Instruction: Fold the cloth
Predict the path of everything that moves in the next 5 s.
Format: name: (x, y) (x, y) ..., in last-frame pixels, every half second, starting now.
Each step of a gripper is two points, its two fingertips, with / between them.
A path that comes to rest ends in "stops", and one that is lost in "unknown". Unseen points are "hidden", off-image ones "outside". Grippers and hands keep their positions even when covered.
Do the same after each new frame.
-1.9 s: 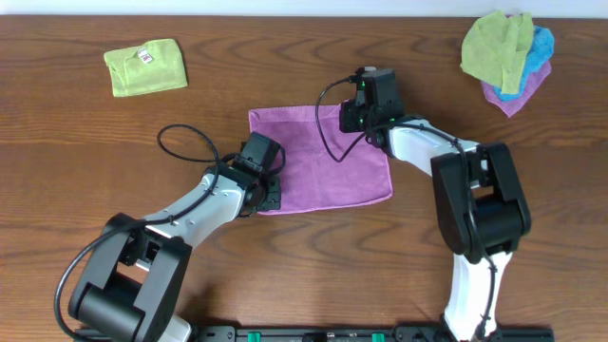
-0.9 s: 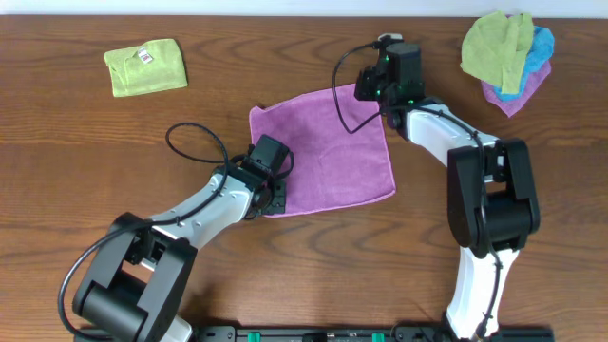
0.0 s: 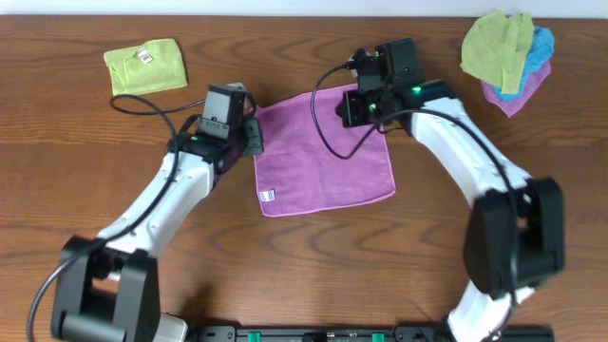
robot's left gripper: (250, 132)/(250, 132) (265, 131)/(265, 131) (273, 118)/(273, 118) (270, 110)/(271, 110) (269, 109)/(270, 109) (266, 94)/(266, 95) (257, 86)/(258, 86) (230, 167)/(231, 167) (249, 223)/(265, 215) (260, 212)/(282, 200) (266, 209)/(283, 199)
robot's right gripper: (339, 113)/(339, 113) (348, 157)/(348, 157) (376, 180)/(376, 180) (375, 188)/(375, 188) (375, 193)/(375, 193) (376, 196)/(376, 196) (384, 181)/(384, 181) (434, 180)/(434, 180) (405, 196)/(413, 200) (401, 188)/(411, 193) (390, 186)/(400, 191)

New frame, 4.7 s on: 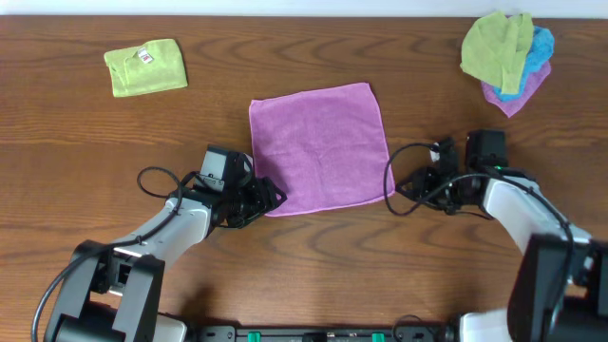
purple cloth: (320, 149) (320, 149) (320, 149) (320, 148) (317, 132) (314, 124) (313, 117) (311, 106) stops
robot's left gripper: (264, 209)/(285, 197) (266, 209)/(285, 198) (266, 209)/(285, 199) (275, 204)/(276, 204) (257, 160)/(258, 160) (251, 138)/(251, 138) (254, 103)/(254, 103) (247, 75)/(248, 75) (250, 105)/(251, 105) (252, 102)/(253, 102) (243, 116)/(254, 114)
robot's right gripper: (397, 187)/(405, 191) (390, 184)/(400, 190) (387, 187)/(396, 192) (389, 190)/(389, 190) (389, 163)/(389, 163) (374, 137)/(374, 137) (367, 98)/(367, 98) (366, 85)/(366, 85) (371, 104)/(371, 104) (372, 101)/(372, 101) (362, 103)/(380, 111)

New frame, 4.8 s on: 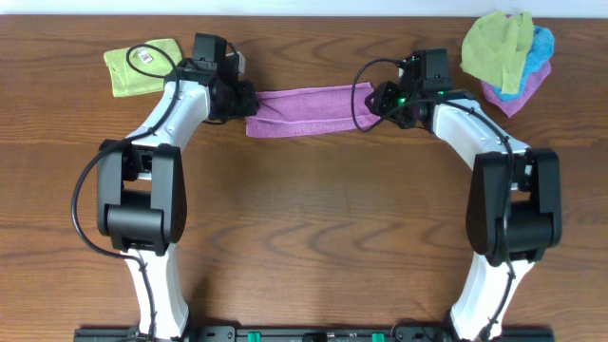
robot's left gripper: (244, 108)/(258, 106) (234, 117)/(252, 114) (267, 80)/(268, 80) (262, 112)/(262, 112) (265, 113)/(266, 113) (265, 113)/(266, 113) (265, 113)/(266, 113) (266, 113)/(266, 113) (264, 117)/(265, 117) (270, 125)/(270, 125) (285, 129)/(285, 129)
robot's right gripper: (366, 101)/(379, 108) (359, 105)/(381, 116) (393, 114)/(393, 114) (400, 131)/(400, 131) (394, 127)/(398, 128) (373, 106)/(396, 115) (365, 100)/(384, 114) (349, 102)/(359, 109) (354, 112)/(354, 112) (348, 95)/(348, 95) (327, 108)/(327, 108)

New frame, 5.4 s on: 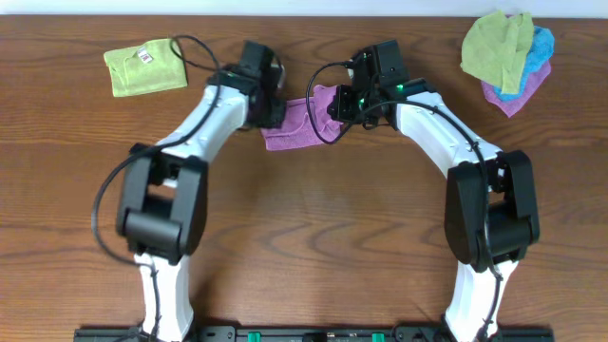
robot's left gripper: (272, 113)/(273, 113) (180, 75)/(181, 74) (172, 79)/(172, 79) (172, 78)/(173, 77) (172, 75)/(173, 75) (170, 75)/(171, 75) (161, 83)/(163, 82) (166, 93)/(167, 93) stops
robot's right gripper: (330, 110)/(330, 110) (316, 113)/(316, 113) (304, 116)/(304, 116) (291, 121)/(297, 121) (261, 119)/(290, 116) (240, 133)/(274, 129) (263, 95)/(295, 91) (270, 122)/(270, 122) (273, 125)/(273, 125) (288, 119)/(288, 119) (276, 126)/(276, 126)

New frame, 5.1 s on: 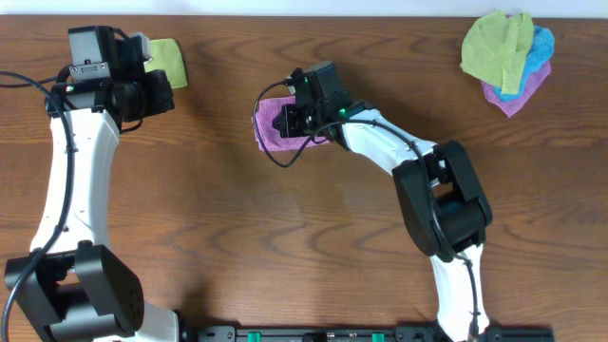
purple cloth: (293, 122) (293, 122) (293, 122) (293, 122) (298, 122) (287, 108) (238, 74) (189, 39) (162, 42) (170, 58) (152, 45)
robot's left gripper: (167, 93)/(168, 93) (196, 130)/(205, 127) (235, 128)/(257, 122) (245, 134)/(265, 123) (259, 131)/(278, 119) (289, 127)/(289, 127) (260, 53)/(261, 53) (183, 30)/(183, 30) (148, 38)/(149, 38) (150, 59)/(151, 59) (131, 39)/(132, 39)
robot's right gripper: (273, 124)/(273, 124) (341, 102)/(359, 100) (410, 145)/(466, 136) (419, 162)/(474, 152) (416, 153)/(472, 143) (411, 161)/(463, 152) (413, 157)/(462, 146) (416, 151)/(466, 141) (411, 144)/(458, 136) stops

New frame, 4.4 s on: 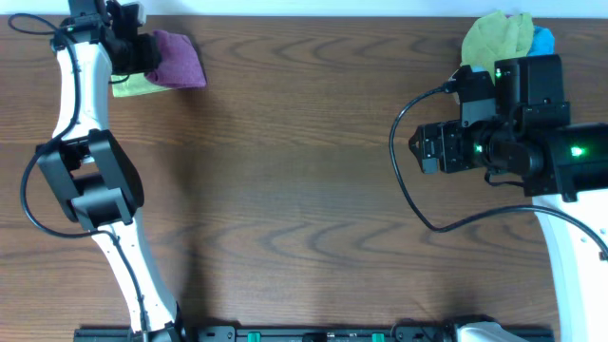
purple cloth: (174, 61) (153, 46) (150, 44) (142, 51) (135, 62) stops
robot's left gripper: (156, 58)/(157, 58) (133, 43)/(134, 42) (133, 42)/(134, 42) (95, 51)/(132, 46) (72, 70)/(116, 61) (69, 65)/(132, 53) (69, 244)/(143, 236) (68, 275)/(142, 266) (61, 238)/(132, 226) (129, 195)/(177, 185) (135, 202)/(180, 190)
robot's right gripper: (411, 144)/(458, 136) (411, 143)/(458, 137) (411, 142)/(457, 138) (411, 142)/(457, 139) (410, 139)/(458, 136) (433, 156)/(493, 147) (465, 256)/(533, 242) (464, 266)/(531, 254) stops

